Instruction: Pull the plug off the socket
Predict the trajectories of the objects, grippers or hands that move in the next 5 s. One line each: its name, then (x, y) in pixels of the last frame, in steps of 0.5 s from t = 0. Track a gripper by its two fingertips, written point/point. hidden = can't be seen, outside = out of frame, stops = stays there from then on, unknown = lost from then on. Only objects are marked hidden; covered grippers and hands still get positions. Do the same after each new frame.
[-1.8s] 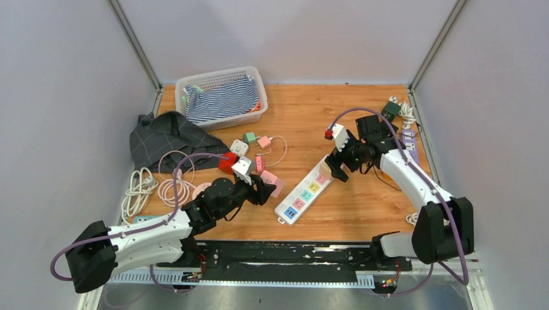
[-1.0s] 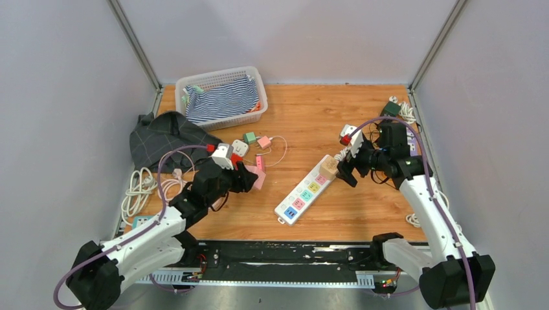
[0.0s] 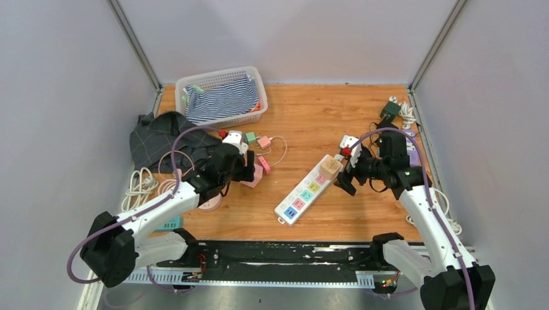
pink cube plug adapter: (252, 176) hidden hidden hidden (267, 176) stops
robot's left gripper: (232, 165)/(254, 168) (235, 163)/(258, 167) (272, 168)/(289, 184) (292, 168)/(306, 190) (295, 173)/(310, 193) (298, 175)/(313, 194) (305, 179)/(319, 198) (307, 177)/(321, 192) stops
robot's right gripper: (334, 182)/(345, 159) (333, 186)/(342, 162) (331, 185)/(341, 162) (329, 177)/(340, 157) (323, 173)/(335, 156) (324, 174)/(332, 163) stops

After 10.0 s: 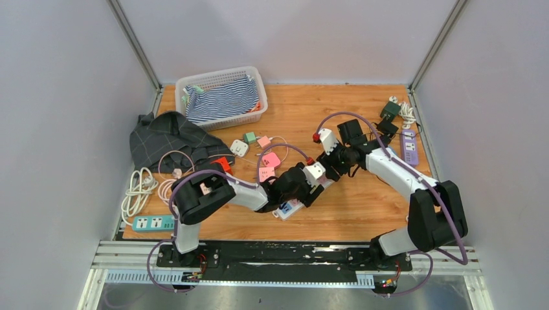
beige cube plug adapter: hidden hidden hidden hidden hidden hidden (337, 164) (334, 164) (328, 164) (321, 168) (317, 170)
robot's left gripper: (306, 179)/(318, 193) (307, 178)/(320, 193) (306, 180)/(318, 195) (310, 178)/(322, 192) (311, 176)/(324, 190) (314, 176)/(326, 190) (313, 176)/(325, 190) (305, 172)/(319, 188) (298, 173)/(312, 190) (278, 172)/(293, 195) (300, 165)/(314, 190)
robot's right gripper: (327, 176)/(336, 165) (327, 175)/(335, 164) (329, 177)/(338, 166) (330, 174)/(339, 163) (329, 172)/(339, 161) (336, 171)/(346, 161) (334, 170)/(343, 160) (333, 170)/(341, 160) (329, 171)/(336, 161) (321, 176)/(323, 168) (318, 176)/(319, 168)

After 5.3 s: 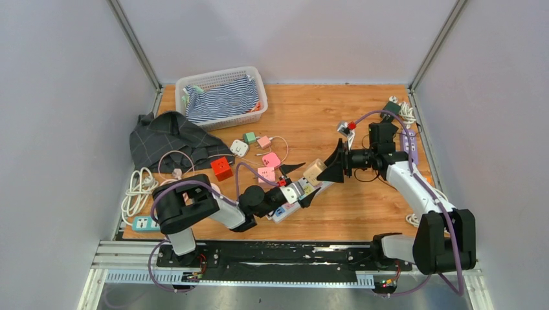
beige cube plug adapter: (316, 171) (314, 172) (311, 175) (298, 178) (279, 166) (264, 163) (250, 161) (250, 163) stops
robot's left gripper: (307, 164)/(321, 187) (310, 167)/(319, 180) (308, 170)/(318, 184) (297, 178)/(307, 190) (276, 164)/(288, 171) (251, 160)/(262, 161) (242, 166)/(254, 165) (241, 167)/(256, 165) (243, 157)/(260, 156) (255, 159)/(268, 168) (218, 136)/(242, 148)
robot's right gripper: (317, 177)/(318, 169) (315, 177)/(317, 170) (314, 180)/(316, 173) (313, 185)/(316, 172) (315, 185)/(318, 172) (315, 184)/(319, 171) (315, 185)/(320, 171) (316, 184)/(321, 171) (321, 181)/(327, 168) (333, 173)/(344, 156) (346, 156)/(366, 135)

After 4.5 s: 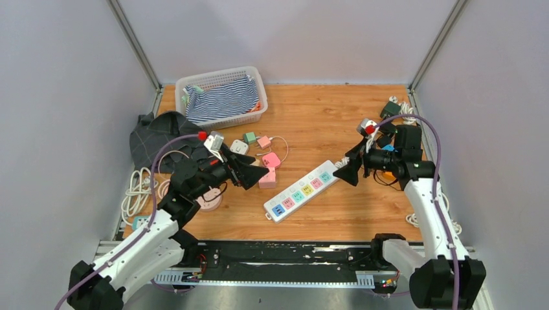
white power strip with coloured sockets: (303, 190) (303, 190) (303, 190) (303, 190) (303, 190) (300, 170) (294, 148) (290, 146) stops
robot's left gripper: (255, 159)/(268, 168) (216, 136)/(240, 149) (268, 173)/(284, 189) (297, 172)/(313, 190) (301, 180)/(314, 198) (301, 170)/(314, 182) (286, 134)/(302, 137) (283, 118)/(305, 123) (264, 122)/(286, 131) (217, 151)/(242, 163) (217, 156)/(241, 169)
robot's right gripper: (334, 173)/(345, 155) (346, 155)/(366, 134) (344, 162)/(363, 145) (350, 158)/(372, 143) (350, 157)/(373, 143) (350, 157)/(373, 143) (351, 158)/(373, 143) (352, 158)/(375, 144) (354, 154)/(379, 142) (357, 150)/(383, 140) (365, 148)/(390, 141)

